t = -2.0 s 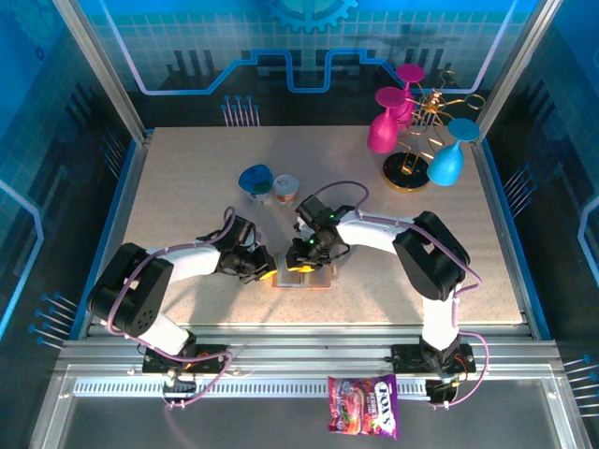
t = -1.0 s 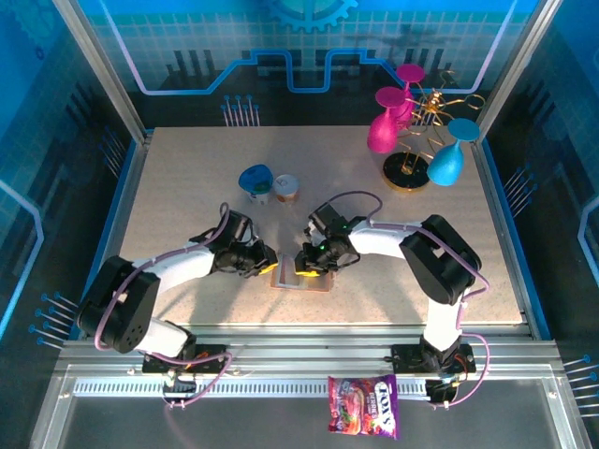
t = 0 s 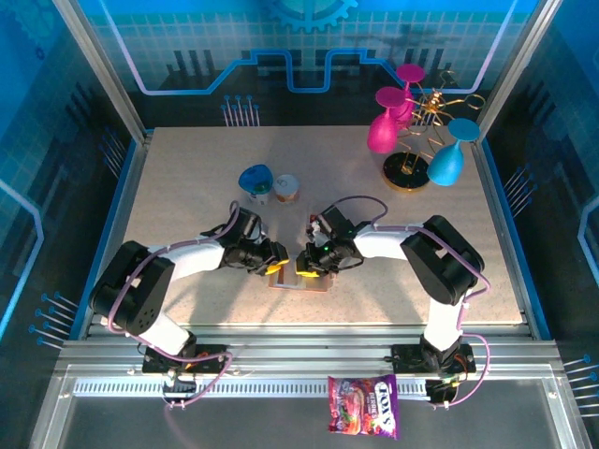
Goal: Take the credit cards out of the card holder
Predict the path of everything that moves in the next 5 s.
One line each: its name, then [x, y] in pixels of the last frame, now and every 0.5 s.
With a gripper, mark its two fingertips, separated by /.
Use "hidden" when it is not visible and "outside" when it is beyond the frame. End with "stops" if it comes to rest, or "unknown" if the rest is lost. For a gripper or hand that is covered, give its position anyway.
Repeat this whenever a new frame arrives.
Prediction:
robot's left gripper: [280, 266]/[288, 261] [284, 266]/[290, 262] [285, 267]/[291, 263] [290, 262]/[297, 257] [302, 261]/[313, 254] [308, 267]/[321, 260] [308, 268]/[322, 260] [303, 266]/[316, 258] [288, 261]/[300, 252] [282, 267]/[290, 260] [281, 269]/[285, 266]
robot's right gripper: [298, 272]/[303, 273] [298, 272]/[303, 273] [299, 267]/[305, 269] [309, 254]/[315, 257] [320, 249]/[327, 252] [326, 255]/[333, 258] [326, 255]/[333, 258] [325, 256]/[332, 259] [313, 259]/[320, 261] [299, 267]/[306, 269] [294, 273]/[301, 275]

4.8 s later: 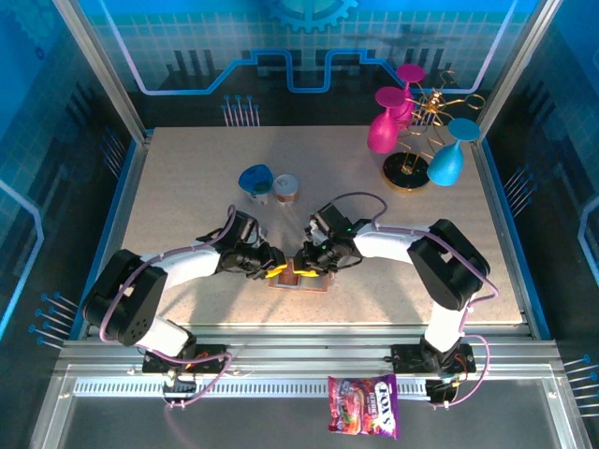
red credit card: [289, 271] [289, 271] [289, 271] [291, 271] [293, 271] [293, 271] [293, 271] [293, 271] [294, 272] [295, 272] [303, 273]
robot's right gripper: [295, 271]/[302, 273] [292, 272]/[299, 274] [292, 272]/[299, 274] [294, 273]/[301, 275] [294, 272]/[302, 274] [299, 269]/[307, 271] [299, 270]/[306, 272] [299, 273]/[305, 275] [301, 273]/[305, 275] [304, 274]/[305, 274] [315, 275]/[315, 275]

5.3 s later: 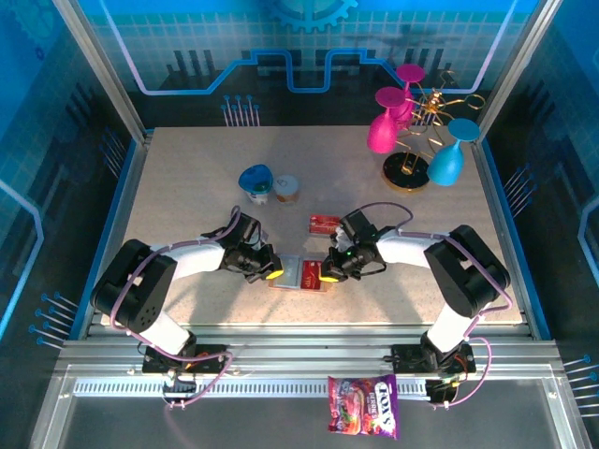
red credit card: [312, 275] [309, 272] [308, 271] [307, 269] [309, 264] [318, 250] [330, 231] [327, 216] [326, 215] [326, 219] [325, 223]
robot's right gripper: [322, 277]/[322, 278] [317, 274]/[320, 276] [315, 271]/[319, 272] [313, 267]/[316, 268] [315, 266]/[316, 266] [321, 251]/[321, 251] [334, 230]/[334, 229] [331, 213]/[332, 212] [326, 211]/[326, 211] stops

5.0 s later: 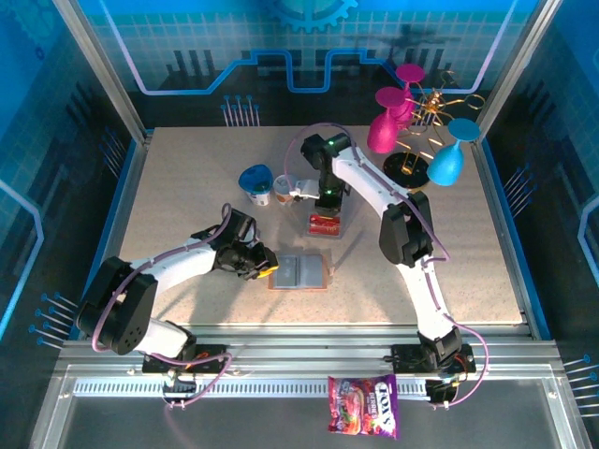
robot's right gripper: [327, 216]/[328, 212] [325, 215]/[327, 210] [311, 230]/[315, 227] [302, 242]/[302, 242] [293, 253]/[295, 253] [290, 258]/[295, 258] [288, 264]/[295, 265] [287, 269]/[295, 270] [287, 270]/[295, 271] stops

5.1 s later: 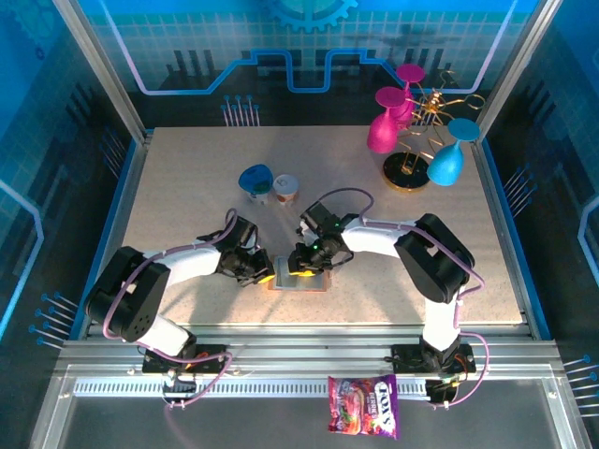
robot's left gripper: [271, 276]/[273, 276] [273, 269]/[275, 268] [277, 265]/[282, 261] [277, 269]/[284, 263] [277, 269]/[285, 263] [279, 270]/[285, 265] [281, 268]/[285, 265] [282, 268]/[286, 264] [287, 259]/[292, 255] [298, 261]/[309, 254] [306, 269]/[319, 261]
robot's right gripper: [291, 273]/[299, 274] [292, 273]/[300, 274] [292, 272]/[300, 274] [292, 272]/[299, 274] [293, 271]/[300, 274] [293, 270]/[299, 273] [293, 270]/[299, 273] [294, 266]/[302, 270] [306, 254]/[314, 258] [319, 253]/[327, 258] [325, 253]/[333, 258]

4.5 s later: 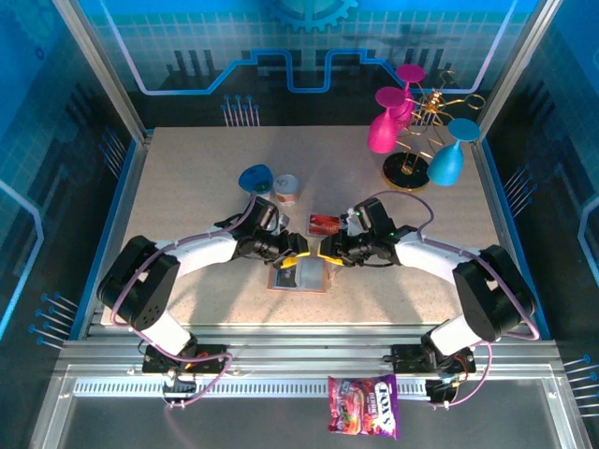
robot's left gripper: [298, 261]/[309, 253] [306, 269]/[319, 261] [307, 271]/[321, 263] [306, 264]/[319, 256] [286, 263]/[298, 254] [277, 272]/[289, 263] [277, 274]/[288, 265] [275, 272]/[287, 262] [277, 267]/[288, 258] [282, 268]/[289, 262] [284, 266]/[288, 264]
robot's right gripper: [319, 253]/[326, 258] [325, 254]/[333, 258] [327, 256]/[335, 260] [326, 256]/[334, 261] [312, 257]/[320, 261] [298, 261]/[306, 264] [297, 261]/[305, 265] [297, 262]/[305, 265] [296, 261]/[304, 265] [294, 265]/[302, 269] [295, 267]/[302, 270]

